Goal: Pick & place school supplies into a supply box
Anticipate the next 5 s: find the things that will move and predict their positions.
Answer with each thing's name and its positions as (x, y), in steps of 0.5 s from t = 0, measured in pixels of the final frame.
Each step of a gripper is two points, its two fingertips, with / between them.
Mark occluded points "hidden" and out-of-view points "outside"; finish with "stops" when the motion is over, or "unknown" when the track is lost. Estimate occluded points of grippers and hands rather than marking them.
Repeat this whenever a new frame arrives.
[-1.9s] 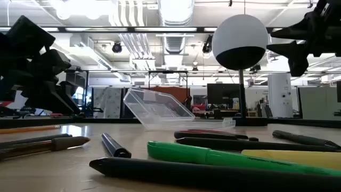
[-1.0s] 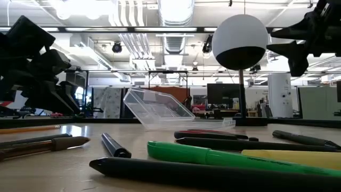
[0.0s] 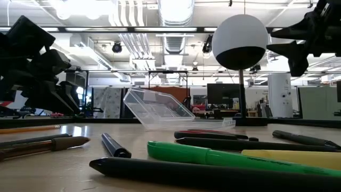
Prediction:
robot's left gripper: (77, 114)/(71, 114) (77, 114)/(71, 114) (77, 114)/(71, 114) (78, 114)/(72, 114) (92, 91)/(89, 88) (98, 79)/(99, 70) (93, 83)/(94, 73) (89, 82)/(89, 72) stops
robot's right gripper: (269, 37)/(265, 48) (269, 37)/(265, 48) (265, 35)/(265, 46) (266, 33)/(265, 45) (262, 38)/(261, 50) (243, 58)/(249, 68) (224, 98)/(235, 104) (203, 121)/(216, 124) (192, 118)/(215, 123) (182, 131)/(207, 135) (200, 114)/(215, 111)

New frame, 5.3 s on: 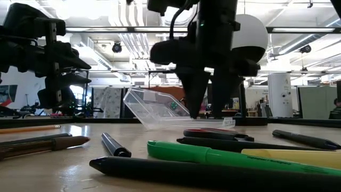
clear plastic supply box: (173, 113) (173, 113) (173, 113) (173, 113) (173, 113) (173, 113) (173, 113) (169, 113) (164, 113) (166, 113) (167, 112)
red and black scissors: (221, 136) (223, 137) (226, 137) (238, 138) (241, 131) (209, 95) (176, 59) (164, 83) (152, 107) (146, 118) (145, 123)
robot's left gripper: (89, 82)/(90, 71) (90, 81)/(90, 71) (90, 81)/(90, 71) (90, 80)/(91, 70) (90, 81)/(91, 70) (86, 89)/(88, 79) (90, 82)/(90, 72) (101, 57)/(100, 48) (90, 90)/(92, 86) (92, 88)/(93, 83) (101, 67)/(103, 60)
robot's right gripper: (194, 119)/(214, 118) (200, 133)/(221, 129) (208, 145)/(223, 142) (209, 145)/(216, 144) (211, 139)/(215, 137) (187, 86)/(192, 87) (175, 59)/(179, 62) (172, 87)/(176, 89) (155, 113)/(160, 114) (140, 96)/(156, 102) (182, 83)/(195, 84)

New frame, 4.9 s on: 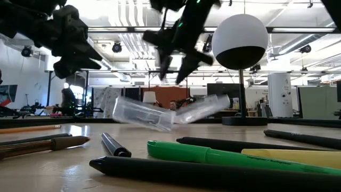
black pen with white lettering: (305, 139) (305, 139) (305, 139) (304, 139) (303, 130) (304, 86) (218, 68) (152, 73) (130, 112) (124, 126) (124, 126)
robot's left gripper: (100, 68)/(102, 62) (101, 67)/(104, 58) (115, 52)/(118, 42) (107, 28)/(109, 17) (85, 51)/(87, 41) (72, 66)/(74, 57) (73, 62)/(75, 53) (68, 72)/(70, 63) (49, 91)/(53, 85) (32, 114)/(39, 115) (22, 135)/(28, 138)
robot's right gripper: (164, 81)/(178, 84) (253, 99)/(270, 98) (269, 129)/(293, 131) (275, 149)/(297, 147) (285, 147)/(288, 146) (275, 93)/(277, 93) (212, 66)/(213, 67) (144, 74)/(144, 75) (128, 92)/(140, 98) (154, 64)/(173, 71) (169, 58)/(187, 63)

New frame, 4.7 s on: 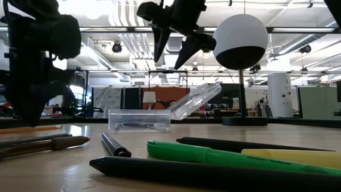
orange pencil: (28, 129) (30, 129) (66, 97) (99, 76) (123, 97) (132, 111) (129, 120) (127, 124) stops
robot's left gripper: (26, 124)/(33, 126) (25, 138)/(27, 139) (72, 109)/(72, 109) (120, 74)/(120, 74) (154, 95)/(154, 95) (140, 111)/(140, 111) (141, 105)/(146, 102) (58, 56)/(46, 48) (22, 118)/(1, 121) (12, 127)/outside outside
robot's right gripper: (156, 61)/(175, 69) (184, 44)/(200, 50) (215, 1)/(230, 8) (219, 6)/(234, 12) (226, 4)/(241, 11) (229, 5)/(244, 12) (230, 4)/(245, 11) (244, 22)/(249, 32) (261, 28)/(261, 40) (261, 27)/(262, 39) (257, 28)/(258, 39)

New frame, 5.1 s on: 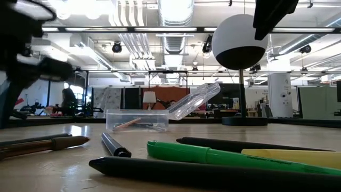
light purple pen: hidden (3, 139) (76, 82) (136, 91) (143, 118) (145, 124) stops
slim black pen: (251, 147) (251, 147) (251, 147) (251, 147) (251, 147) (251, 147) (251, 147) (251, 147) (239, 146) (159, 82) (129, 111)
yellow highlighter: (301, 159) (301, 159) (301, 159) (301, 159) (301, 159) (301, 159) (301, 159) (301, 159) (316, 162) stops
dark grey pen: (33, 141) (33, 141) (52, 143) stops
robot's left gripper: outside outside (96, 80)/(96, 79) (140, 91)/(141, 90) (128, 106)/(135, 102) (137, 31)/(143, 21) (92, 15)/outside outside outside (70, 17)/(70, 3) (67, 23)/(69, 8)
robot's right gripper: (256, 28)/(258, 39) (255, 30)/(260, 40) (255, 16)/(271, 25) (249, 16)/(266, 25) (262, 26)/(279, 33) (245, 37)/(258, 57) (239, 95)/(259, 105) (234, 166)/(253, 158) (222, 156)/(223, 156) (153, 66)/(155, 67) (140, 84)/(145, 87)

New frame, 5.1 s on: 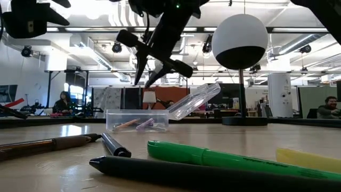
yellow highlighter: (316, 162) (316, 162) (316, 162) (316, 162) (310, 163) (303, 158) (182, 80) (147, 89) (137, 103) (129, 115) (124, 123)
robot's left gripper: (68, 23)/(70, 9) (68, 24)/(69, 10) (63, 26)/(61, 12) (61, 25)/(59, 10) (59, 25)/(57, 10) (59, 27)/(57, 12) (61, 22)/(59, 6) outside (66, 1)/outside (87, 28)/(88, 9) (74, 89)/(81, 84)
robot's right gripper: (136, 84)/(144, 88) (195, 49)/(215, 56) outside outside outside outside (174, 63)/(176, 63) (140, 87)/(141, 87) (137, 85)/(151, 89) (201, 38)/(220, 47) outside

